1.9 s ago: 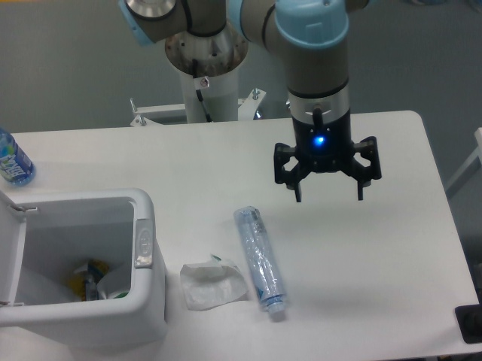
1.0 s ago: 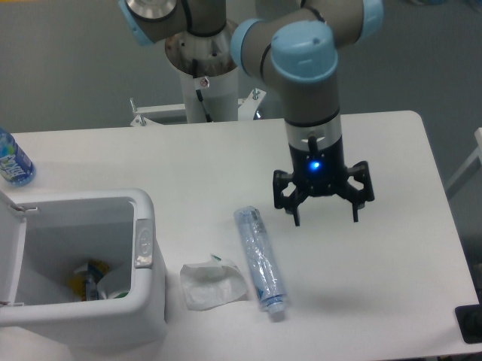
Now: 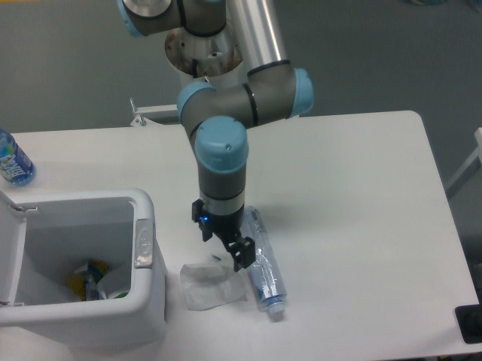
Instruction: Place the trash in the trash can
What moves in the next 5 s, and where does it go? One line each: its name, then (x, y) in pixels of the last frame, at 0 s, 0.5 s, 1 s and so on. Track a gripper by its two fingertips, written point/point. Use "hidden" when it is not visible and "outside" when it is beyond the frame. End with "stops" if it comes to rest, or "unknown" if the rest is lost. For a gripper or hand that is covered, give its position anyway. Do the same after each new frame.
crumpled white plastic wrapper: (212, 284) (212, 284) (222, 294) (249, 296) (279, 303) (236, 266) (131, 241) (109, 263) (110, 271) stops
gripper: (238, 268)/(209, 240) (215, 279)/(191, 249) (203, 282)/(200, 278) (225, 287)/(225, 287) (247, 310)/(247, 310) (237, 272)/(237, 272) (77, 242)/(73, 241) (90, 228)/(17, 212) (236, 240)/(172, 240) (324, 265)/(273, 277) (331, 289)/(289, 305)

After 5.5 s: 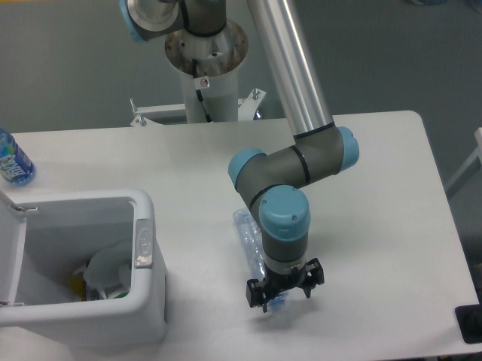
clear empty plastic bottle: (261, 259) (261, 260) (261, 261) (262, 261) (267, 261) (276, 269) (266, 253) (183, 243) (80, 260) (90, 275) (87, 284)
gripper: (306, 294)/(266, 307) (299, 290)/(259, 302) (295, 287)/(257, 297) (293, 288)/(264, 296) (294, 291)/(267, 297) (311, 301)/(280, 309) (318, 280)/(276, 293) (226, 255)/(171, 259) (97, 284)/(39, 281) (104, 281)/(25, 277) (271, 245)/(203, 264)

